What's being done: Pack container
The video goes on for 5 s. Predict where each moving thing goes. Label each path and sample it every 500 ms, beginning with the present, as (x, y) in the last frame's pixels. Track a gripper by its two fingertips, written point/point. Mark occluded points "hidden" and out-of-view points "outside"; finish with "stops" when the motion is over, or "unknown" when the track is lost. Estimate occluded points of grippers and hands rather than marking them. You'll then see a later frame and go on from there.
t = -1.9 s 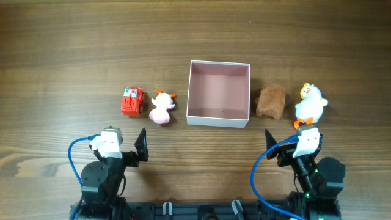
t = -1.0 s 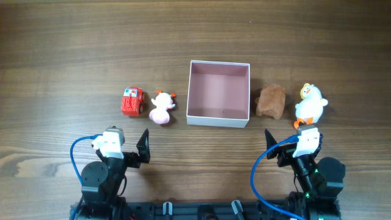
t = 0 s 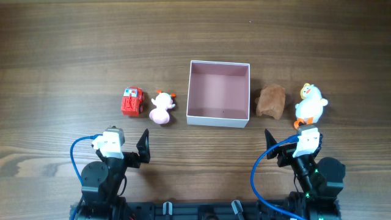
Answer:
red toy truck: (133, 101) (133, 101) (133, 101) (133, 101) (133, 101) (133, 101) (133, 101) (133, 101) (140, 87) (150, 70) (203, 75)
robot's left gripper: (116, 127)/(146, 131) (110, 129)/(139, 127) (109, 129)/(137, 124) (108, 81)/(140, 76) (117, 89)/(143, 89) (121, 95)/(147, 96) (122, 97)/(148, 98) (126, 100)/(143, 101) (127, 96)/(141, 97) (144, 67)/(160, 69) (204, 70)/(221, 72)

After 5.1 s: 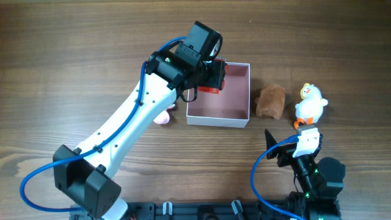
red toy truck: (213, 77) (213, 86) (207, 90) (196, 88) (186, 85) (181, 86) (184, 88) (188, 82) (187, 83) stops
white box with pink interior: (219, 94) (219, 94) (219, 94) (214, 94) (204, 92) (198, 92) stops
robot's left gripper: (207, 71)/(223, 74) (208, 82)/(224, 84) (202, 87)/(216, 89) (190, 84)/(205, 86) (178, 83)/(193, 83) (171, 83)/(186, 82) (176, 86)/(191, 85) (180, 79)/(195, 78) (180, 80)/(194, 79) (177, 78)/(195, 77) (177, 78)/(196, 77)

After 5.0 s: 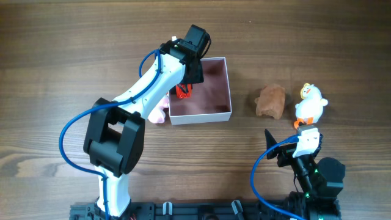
pink toy figure with orange antennae: (158, 108) (158, 108) (158, 108) (158, 108) (158, 108) (159, 100) (160, 88) (160, 75) (187, 86) (192, 95) (189, 98)
robot's left gripper: (177, 78)/(196, 77) (181, 72)/(196, 71) (180, 71)/(193, 70) (127, 75)/(146, 71) (138, 102)/(156, 100) (145, 111)/(166, 110) (154, 114)/(156, 114) (151, 78)/(151, 78) (189, 92)/(190, 92) (189, 97)/(189, 97) (183, 101)/(183, 101)

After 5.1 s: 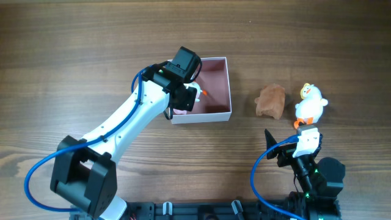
pink toy figure with orange antennae: (188, 98) (186, 101) (186, 106) stops
robot's left gripper: (182, 101)/(183, 102) (179, 107)/(180, 108) (171, 104)/(187, 112) (176, 92)/(193, 100) (132, 62)/(136, 61) (91, 63)/(121, 52) (71, 64)/(101, 50) stops
robot's right gripper: (267, 131)/(298, 123) (267, 131)/(298, 123) (267, 131)/(298, 123) (267, 131)/(298, 123) (267, 131)/(298, 123) (267, 131)/(298, 123) (267, 131)/(298, 123) (274, 119)/(307, 112) (287, 68)/(319, 72) (281, 64)/(312, 64) (254, 87)/(280, 88)

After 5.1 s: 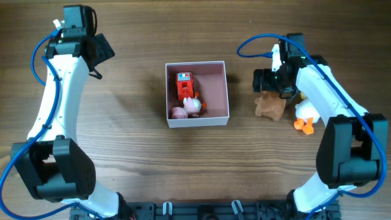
brown plush animal: (271, 103) (271, 103) (271, 103) (269, 102) (242, 80) (211, 65) (204, 69) (207, 76) (208, 80) (210, 85) (211, 87)
robot's right gripper: (255, 85)/(282, 85) (267, 90)/(297, 93) (258, 87)/(286, 92) (269, 98)/(271, 98) (251, 54)/(255, 54) (194, 58)/(198, 56) (200, 68)/(204, 66) (202, 73)/(205, 71) (200, 70)/(204, 68) (196, 81)/(212, 69) (208, 74)/(230, 59)

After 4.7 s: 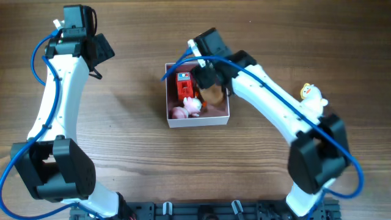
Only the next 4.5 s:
white plush duck: (310, 108) (310, 108) (310, 108) (310, 108) (265, 99) (221, 90) (196, 90) (202, 105) (203, 108) (203, 108)
robot's right gripper: (198, 75)/(216, 62) (213, 83)/(237, 70) (278, 81)/(310, 88) (296, 104)/(324, 116) (298, 96)/(299, 97) (242, 79)/(243, 79) (203, 93)/(204, 92) (214, 107)/(214, 106) (209, 102)/(216, 87) (202, 79)/(202, 79)

